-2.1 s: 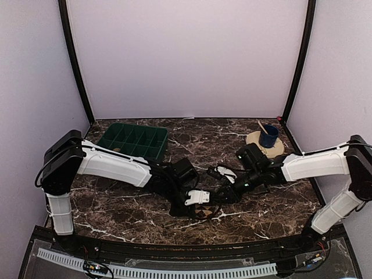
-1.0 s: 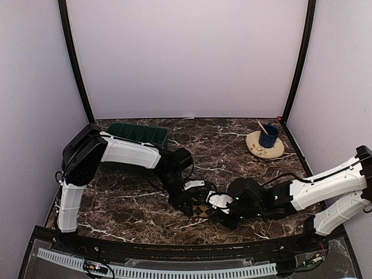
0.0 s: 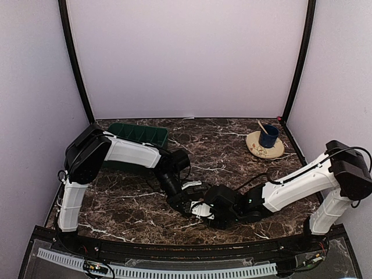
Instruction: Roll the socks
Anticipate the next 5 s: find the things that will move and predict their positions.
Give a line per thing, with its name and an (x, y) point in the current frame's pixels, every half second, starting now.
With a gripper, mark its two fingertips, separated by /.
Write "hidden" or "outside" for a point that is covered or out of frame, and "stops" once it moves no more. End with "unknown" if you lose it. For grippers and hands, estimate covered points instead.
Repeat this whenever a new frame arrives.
brown argyle sock: (201, 207) (200, 207) (197, 207) (194, 206) (193, 205) (193, 206) (193, 207) (193, 208) (194, 208) (195, 208) (197, 209)
robot's left gripper: (189, 216)/(189, 217) (188, 215)/(188, 216) (183, 213)/(183, 214) (175, 208)/(177, 212) (170, 199)/(173, 204) (174, 192)/(177, 199) (178, 200)/(180, 210) (185, 208)/(186, 219) (186, 207)/(186, 220) (189, 211)/(188, 221) (191, 215)/(190, 219)
robot's right gripper: (203, 217)/(204, 209) (202, 215)/(203, 214) (199, 214)/(199, 213) (199, 214)/(199, 213) (198, 213)/(199, 212) (198, 214)/(199, 213) (199, 216)/(199, 215) (199, 217)/(200, 217) stops

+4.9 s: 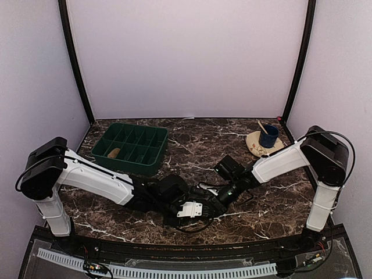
robot's right gripper: (201, 218)/(201, 218) (204, 218)/(206, 216) (209, 210)/(211, 209) (214, 200)/(217, 198) (218, 201)/(222, 197) (211, 213)/(215, 205) (205, 216)/(209, 205) (202, 218)/(205, 207) (202, 217)/(203, 214) stops

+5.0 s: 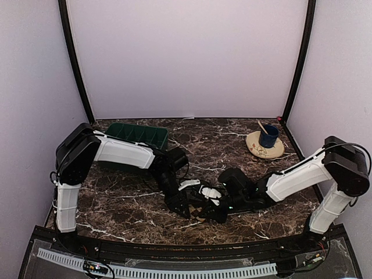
brown argyle sock: (200, 210) (200, 209) (199, 208) (199, 205) (199, 204) (198, 203) (195, 203) (194, 206) (191, 209) (188, 211) (187, 212)
robot's left gripper: (187, 211)/(188, 217) (186, 208)/(188, 216) (185, 205)/(188, 214) (184, 205)/(188, 214) (184, 205)/(188, 213) (184, 204)/(187, 211) (178, 200)/(181, 205) (170, 195)/(175, 197) (162, 201)/(168, 204) (168, 197)/(175, 209) (176, 200)/(180, 220)
robot's right gripper: (200, 216)/(200, 214) (200, 215)/(201, 214) (197, 213)/(198, 212) (198, 210)/(199, 208) (202, 208)/(202, 207) (202, 208)/(203, 207) (200, 208)/(200, 207) (200, 211)/(201, 210) (195, 215)/(196, 213) (192, 215)/(192, 214) (192, 217)/(192, 216)

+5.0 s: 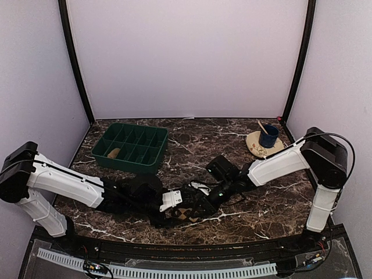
brown argyle sock: (187, 212) (188, 212) hidden hidden hidden (193, 212) (193, 212) (191, 213) (187, 215) (183, 217) (173, 200)
robot's left gripper: (175, 201)/(180, 220) (182, 205)/(184, 226) (185, 209)/(185, 228) (187, 211)/(187, 224) (189, 213)/(189, 223) (191, 215)/(190, 221) (190, 215)/(190, 220) (188, 215)/(188, 220) (186, 217)/(186, 220) (185, 219)/(185, 221) (177, 210)/(177, 212)
robot's right gripper: (192, 216)/(192, 216) (192, 217)/(193, 217) (192, 217)/(193, 217) (192, 218)/(193, 217) (192, 218)/(193, 217) (194, 216)/(195, 216) (199, 206)/(200, 206) (204, 203)/(207, 203) (210, 202)/(213, 198) (207, 207)/(211, 200) (210, 199)/(215, 192)

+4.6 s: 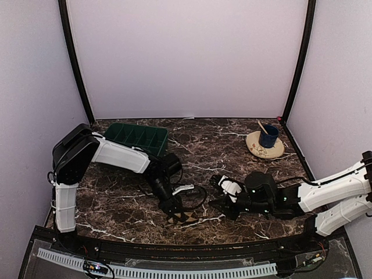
brown argyle sock: (183, 217) (170, 193) (147, 160) (118, 126) hidden hidden hidden hidden hidden hidden hidden
robot's left gripper: (182, 220)/(183, 221) (175, 202)/(176, 203) (143, 152)/(145, 154) (115, 127)/(118, 128) (121, 134)/(123, 135) (127, 142)/(129, 144) (130, 147)/(133, 149) (129, 150)/(132, 151) (130, 153)/(132, 154) (129, 157)/(132, 158) (128, 157)/(134, 157)
robot's right gripper: (209, 203)/(214, 196) (210, 198)/(215, 191) (206, 195)/(211, 188) (199, 192)/(205, 184) (197, 192)/(203, 184) (197, 192)/(203, 184) (197, 192)/(203, 183) (197, 192)/(203, 183) (196, 190)/(202, 182) stops

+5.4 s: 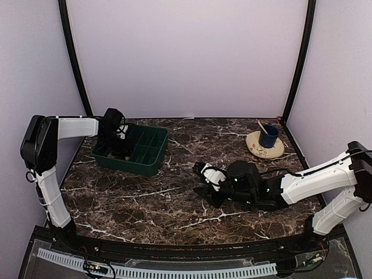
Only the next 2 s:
robot's left gripper: (126, 155)/(134, 155) (125, 151)/(133, 151) (123, 135)/(132, 135) (83, 126)/(105, 127) (77, 131)/(99, 132)
robot's right gripper: (194, 189)/(200, 180) (194, 190)/(200, 181) (194, 187)/(201, 178) (219, 148)/(231, 144) (247, 139)/(266, 139)

